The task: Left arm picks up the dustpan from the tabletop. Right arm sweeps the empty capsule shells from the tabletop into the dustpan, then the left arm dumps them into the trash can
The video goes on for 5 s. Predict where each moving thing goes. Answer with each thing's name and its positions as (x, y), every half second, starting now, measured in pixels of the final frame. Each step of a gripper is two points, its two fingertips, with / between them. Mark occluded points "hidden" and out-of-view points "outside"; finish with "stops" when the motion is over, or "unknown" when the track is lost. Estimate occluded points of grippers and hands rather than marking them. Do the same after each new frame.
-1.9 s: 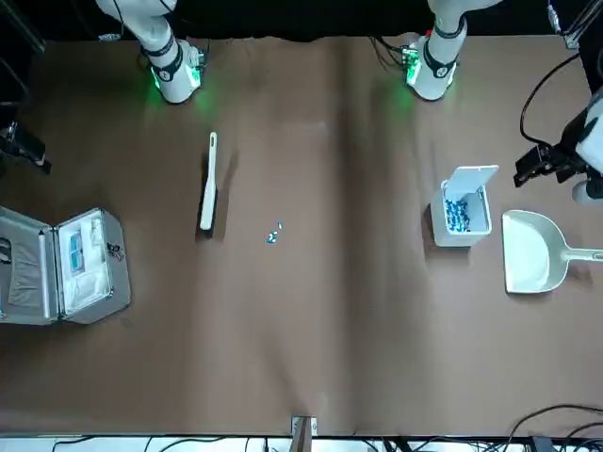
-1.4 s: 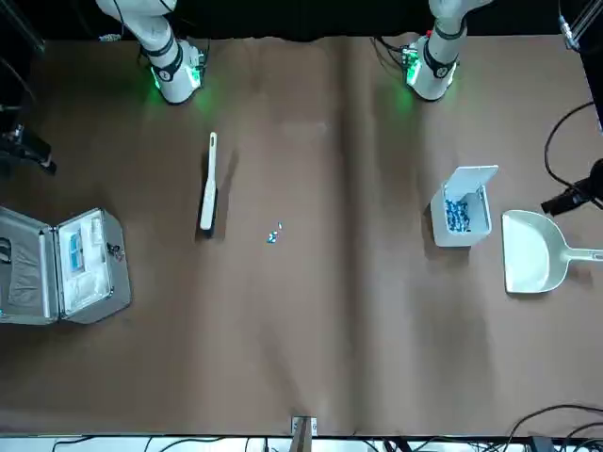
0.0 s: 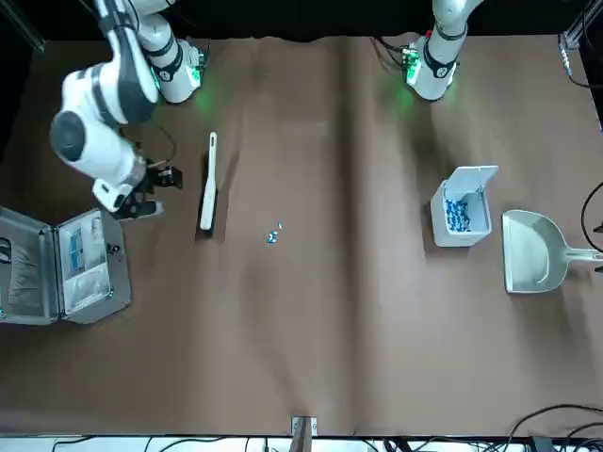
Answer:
pale green dustpan: (539, 251) (539, 251) (539, 251) (539, 251) (539, 251) (539, 251) (539, 251) (539, 246) (547, 246) (564, 249) (566, 240)
left gripper: (180, 186)/(181, 172) (206, 174)/(206, 159) (219, 166)/(219, 151) (227, 161)/(227, 145) (226, 159)/(226, 144) (226, 158)/(226, 144) stops
right gripper: (595, 270)/(594, 230) (595, 270)/(593, 233) (591, 269)/(589, 233) (588, 266)/(588, 231) (586, 265)/(586, 234) (584, 264)/(584, 237) (583, 262)/(583, 241) (582, 260)/(583, 244) (593, 261)/(594, 247) outside outside

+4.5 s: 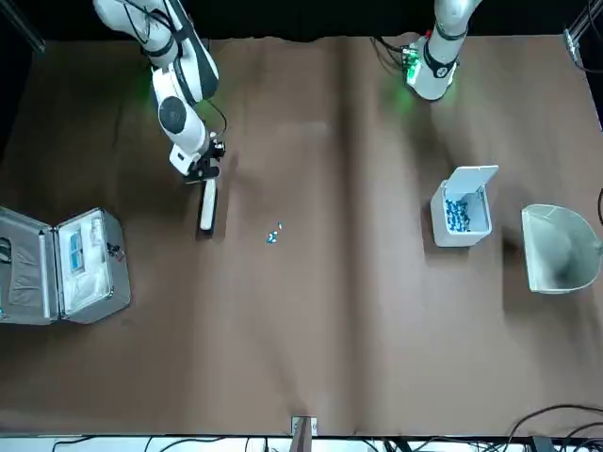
white hand brush: (209, 188) (209, 188) (211, 188) (214, 188) (214, 190) (210, 199) (210, 215) (219, 223) (237, 222) (243, 220) (248, 224)
pale green dustpan: (565, 249) (563, 240) (511, 231) (443, 226) (393, 221) (362, 226) (339, 233) (324, 235) (316, 232) stops
left gripper: (223, 154)/(223, 146) (223, 154)/(223, 147) (223, 154)/(223, 147) (223, 154)/(223, 147) (223, 156)/(223, 149) (220, 164)/(220, 157) (222, 180)/(222, 172) (232, 191)/(232, 184) (253, 193)/(253, 186) (259, 191)/(259, 184) (262, 195)/(262, 187)
right gripper: outside outside (566, 248)/(569, 230) (498, 243)/(501, 226) (444, 240)/(447, 224) (407, 242)/(410, 227) (377, 243)/(379, 230) (355, 242)/(357, 230) (345, 238)/(347, 227) stops

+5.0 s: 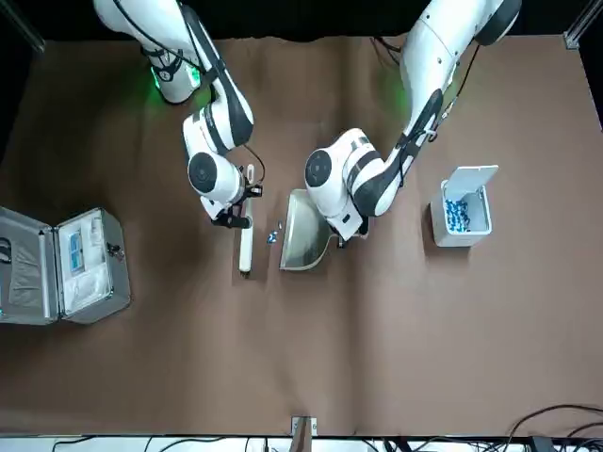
white hand brush: (248, 224) (260, 216) (271, 207) (278, 206) (286, 205) (297, 203) (303, 201) (304, 200) (307, 201) (312, 199) (312, 197)
pale green dustpan: (312, 231) (312, 231) (312, 232) (312, 232) (312, 232) (312, 232) (312, 233) (313, 237) (314, 242) (314, 246) (316, 248)
blue and white capsule shells: (273, 235) (277, 234) (281, 232) (285, 229) (293, 227) (304, 226) (310, 227) (310, 230) (311, 234) hidden hidden
left gripper: (262, 195)/(262, 187) (272, 186)/(272, 178) (282, 176)/(282, 169) (289, 176)/(289, 169) (298, 175)/(298, 168) (310, 174)/(310, 166) (315, 172)/(315, 165) (316, 173)/(316, 165) (319, 174)/(319, 166) (321, 172)/(321, 165) (320, 169)/(320, 161)
right gripper: (340, 239)/(342, 228) (340, 240)/(342, 228) (340, 240)/(342, 229) (340, 240)/(342, 229) (340, 240)/(342, 229) (340, 240)/(342, 229) (341, 241)/(342, 230) (342, 243)/(344, 232) (344, 248)/(346, 237) (345, 254)/(347, 243) (349, 257)/(350, 245)

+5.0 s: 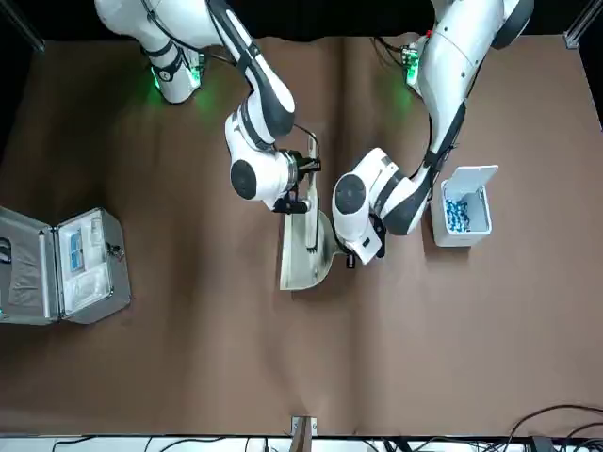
white hand brush: (312, 197) (306, 201) (303, 202) (277, 213) (224, 234) (186, 234) (175, 217) (181, 190) (190, 192) (199, 197) (200, 197)
pale green dustpan: (316, 248) (317, 249) (329, 254) (353, 258) (386, 261) (420, 249) (455, 228) (491, 204) (503, 205) (513, 207) (518, 215)
blue and white capsule shells: hidden (328, 249) (341, 252) (364, 255) (396, 257) (428, 248) (461, 232) (495, 213) (505, 214) (514, 216) (520, 224)
left gripper: (320, 169)/(320, 161) (317, 172)/(317, 165) (315, 169)/(315, 161) (290, 177)/(290, 168) (238, 194)/(238, 184) (197, 199)/(197, 190) (183, 187)/(183, 179) (187, 164)/(187, 157) (197, 167)/(197, 159) (207, 171)/(207, 164) (208, 171)/(208, 164)
right gripper: (349, 257)/(350, 245) (356, 261)/(357, 249) (373, 266)/(374, 254) (398, 272)/(399, 259) (433, 276)/(434, 261) (467, 271)/(469, 254) (500, 260)/(504, 243) (535, 247)/(540, 231) (545, 247)/(551, 229) (553, 248)/(559, 229) (562, 250)/(568, 230)

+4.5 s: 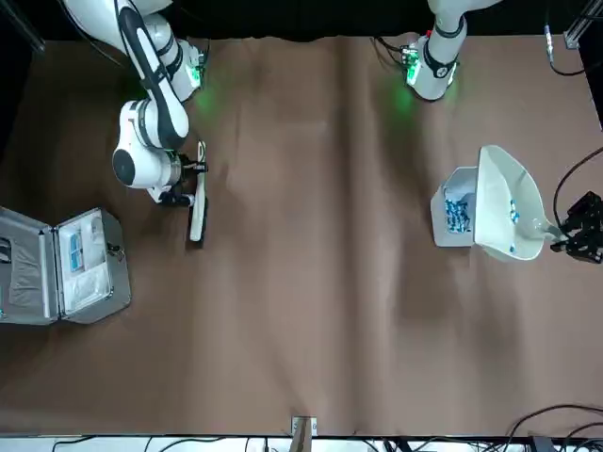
pale green dustpan: (514, 207) (519, 216) (524, 225) (527, 233) (525, 239) (520, 240) (515, 227) (510, 220) (506, 218) (504, 218) (508, 222)
blue and white capsule shells: (514, 217) (520, 224) (526, 232) (528, 237) (524, 237) (513, 232) (505, 221) (477, 208) (459, 211) stops
left gripper: (207, 171)/(207, 164) (208, 171)/(208, 164) (209, 171)/(209, 164) (209, 172)/(209, 164) (208, 172)/(208, 165) (209, 173)/(209, 165) (209, 174)/(208, 166) (189, 179)/(186, 171) (132, 188)/(129, 178) (84, 187)/(82, 177) (55, 179)/(56, 170)
right gripper: (554, 248)/(560, 229) (563, 250)/(569, 231) (572, 252)/(578, 232) (578, 254)/(584, 235) (579, 258)/(583, 238) (577, 256)/(581, 237) (573, 241)/(576, 224) (565, 228)/(566, 212) (561, 224)/(561, 208) (560, 225)/(560, 209) (565, 237)/(567, 219)

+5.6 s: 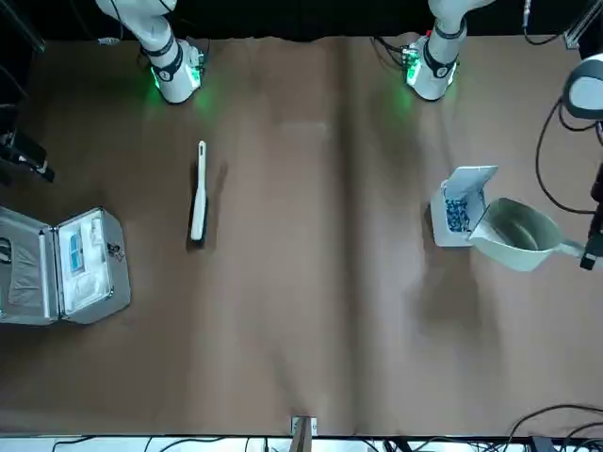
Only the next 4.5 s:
pale green dustpan: (522, 236) (540, 241) (549, 251) (549, 266) (544, 269) (541, 270) (541, 265) (539, 261) (538, 257) (536, 256)
right gripper: (585, 267)/(590, 248) (595, 272)/(601, 251) outside (601, 290)/(601, 273) (596, 291)/(599, 272) (592, 292)/(596, 273) (590, 284)/(593, 266) (587, 276)/(589, 259) (584, 270)/(586, 253) (581, 269)/(583, 252)

